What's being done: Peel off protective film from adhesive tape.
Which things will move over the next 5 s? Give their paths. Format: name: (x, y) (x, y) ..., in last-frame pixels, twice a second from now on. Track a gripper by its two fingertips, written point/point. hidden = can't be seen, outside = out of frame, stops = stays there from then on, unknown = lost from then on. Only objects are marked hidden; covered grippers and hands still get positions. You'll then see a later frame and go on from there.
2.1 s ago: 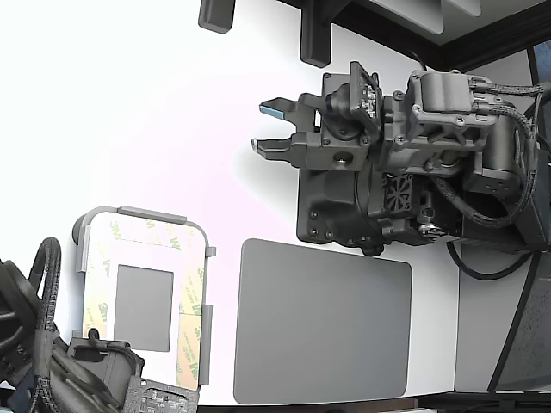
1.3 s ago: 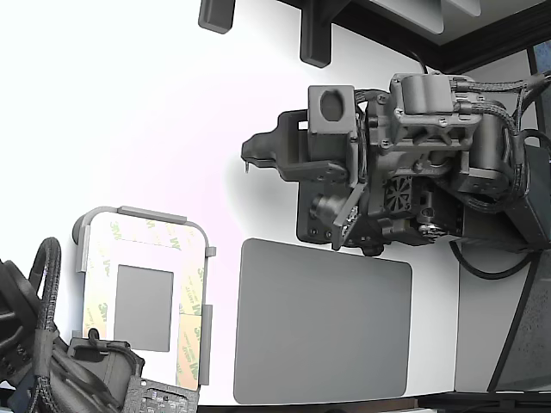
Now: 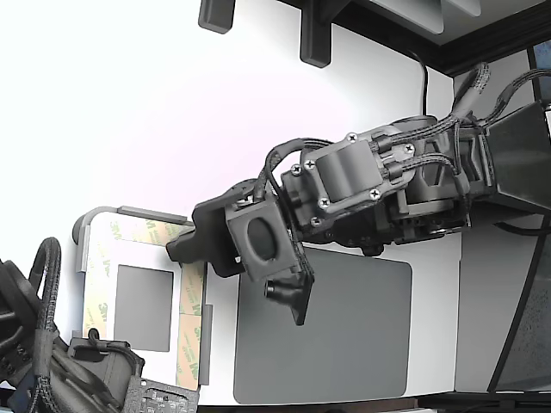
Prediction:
right gripper: (169, 248)/(168, 252) (164, 299)/(164, 305) (159, 334)/(160, 339) (156, 350)/(157, 356) (152, 360)/(154, 367) (150, 364)/(153, 371) (151, 367)/(153, 374) (154, 368)/(157, 375) stops

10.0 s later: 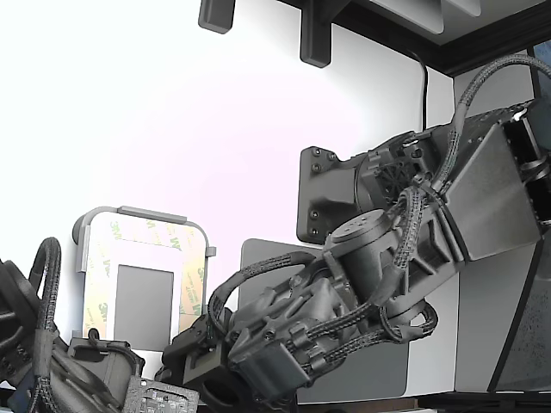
right gripper: (157, 375)/(159, 382) (154, 375)/(157, 382) (158, 373)/(161, 379) (162, 375)/(164, 382) (165, 375)/(168, 382) (169, 372)/(171, 379) (170, 372)/(171, 378) (166, 370)/(167, 375) (162, 367)/(164, 373) (160, 362)/(161, 368) (164, 344)/(168, 352)

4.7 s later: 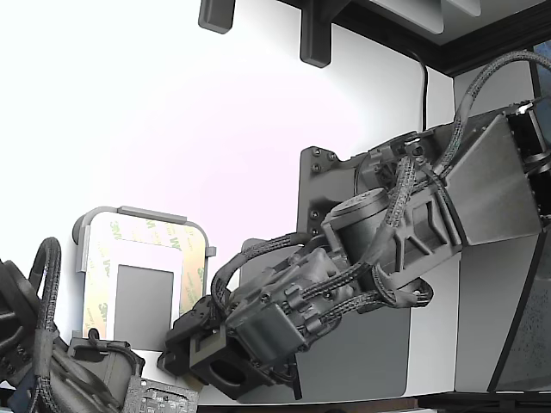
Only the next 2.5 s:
right gripper: (158, 361)/(159, 367) (167, 334)/(173, 342) (218, 245)/(219, 267) (239, 190)/(235, 217) (261, 134)/(252, 168) (274, 101)/(262, 139)

